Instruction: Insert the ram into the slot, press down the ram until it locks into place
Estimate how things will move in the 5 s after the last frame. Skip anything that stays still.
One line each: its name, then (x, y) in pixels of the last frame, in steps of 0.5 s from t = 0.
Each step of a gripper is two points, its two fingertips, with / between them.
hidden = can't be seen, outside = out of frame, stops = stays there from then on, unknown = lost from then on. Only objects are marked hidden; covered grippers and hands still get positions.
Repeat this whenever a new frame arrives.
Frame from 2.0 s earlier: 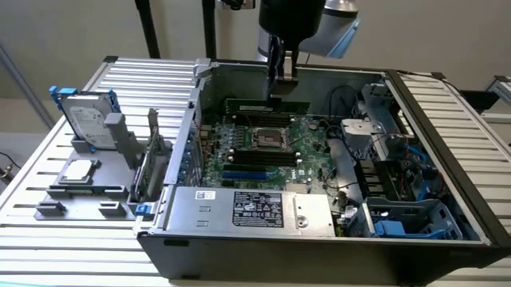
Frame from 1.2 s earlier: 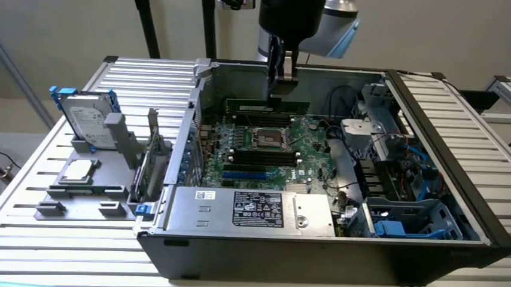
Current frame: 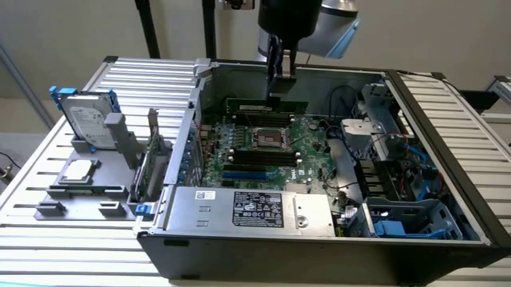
green RAM stick: (267, 107) (267, 111) (266, 114) (266, 117) (266, 120) (266, 123) (267, 127) (268, 131) (269, 133) (269, 136) (268, 141)
gripper: (272, 103)/(272, 104) (272, 108)/(272, 109) (271, 112)/(271, 113) (270, 115)/(271, 116) (270, 118)/(270, 119) (270, 121)/(270, 122) (270, 125)/(270, 126) (271, 128)/(271, 129) (273, 131)/(273, 132) (272, 135)/(272, 136) (272, 139)/(272, 139)

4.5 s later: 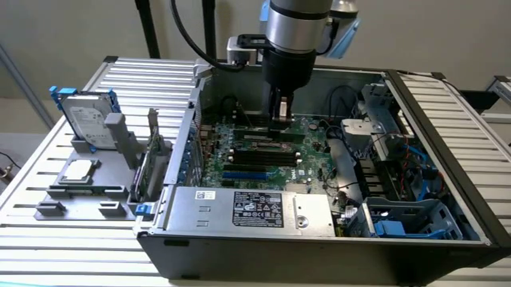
green RAM stick: (269, 136) (268, 141) (267, 145) (267, 147) (266, 150) stops
gripper: (272, 135)/(272, 136) (272, 139)/(272, 139) (271, 142)/(271, 143) (271, 145)/(271, 146) (269, 148)/(269, 149) stops

